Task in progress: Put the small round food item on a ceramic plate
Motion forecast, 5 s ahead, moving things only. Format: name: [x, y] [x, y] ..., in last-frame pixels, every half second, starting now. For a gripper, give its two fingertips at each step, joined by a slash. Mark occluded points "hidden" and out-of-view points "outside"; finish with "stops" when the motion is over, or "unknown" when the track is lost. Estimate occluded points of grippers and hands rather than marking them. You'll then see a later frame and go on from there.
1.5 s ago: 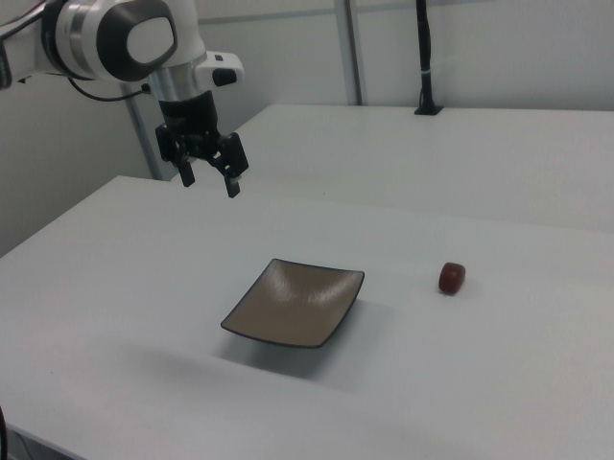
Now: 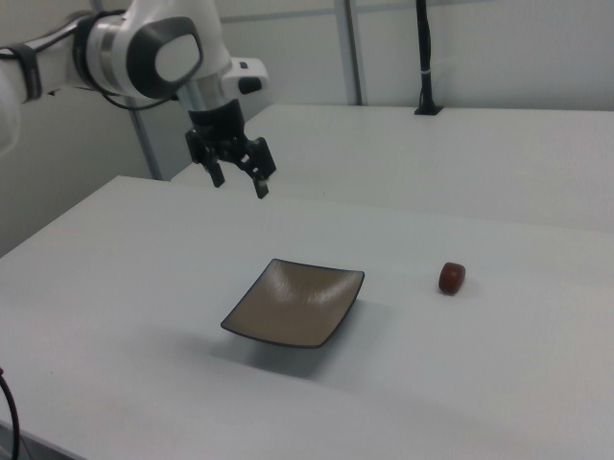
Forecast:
small dark red food item: [452, 278] [452, 278] [452, 278] [452, 278] [452, 278] [452, 278] [452, 278] [451, 274] [451, 267] [450, 260] [424, 244]
gripper: [263, 196]/[223, 186] [329, 193]/[291, 181] [397, 200]/[359, 189] [443, 218]/[403, 209] [464, 245]/[423, 237] [468, 267]/[427, 259] [472, 275]/[432, 267] [472, 281]/[434, 275] [462, 283]/[447, 281] [463, 273]/[450, 272] [454, 254]/[440, 252]

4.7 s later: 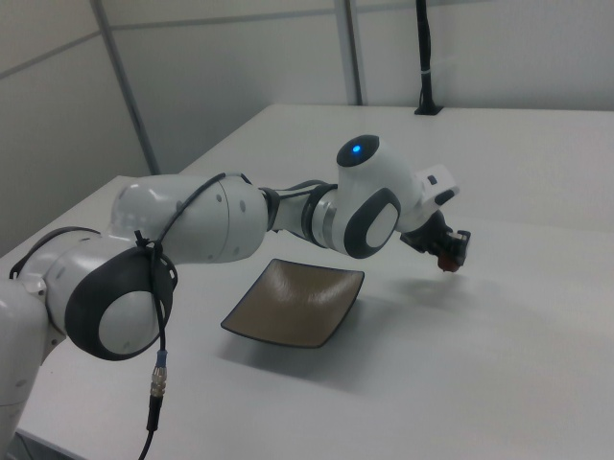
small dark red food item: [450, 257] [407, 236] [364, 214] [299, 238] [294, 265] [289, 293] [290, 301] [292, 307] stops
gripper: [463, 262]/[450, 261] [437, 240]/[423, 238] [377, 223]/[363, 220] [307, 249]/[293, 246] [287, 291]/[273, 287] [296, 302]/[283, 299] [306, 307]/[292, 305] [308, 309]/[285, 305] [314, 278]/[276, 270] [285, 201]/[243, 194] [253, 168]/[209, 159]

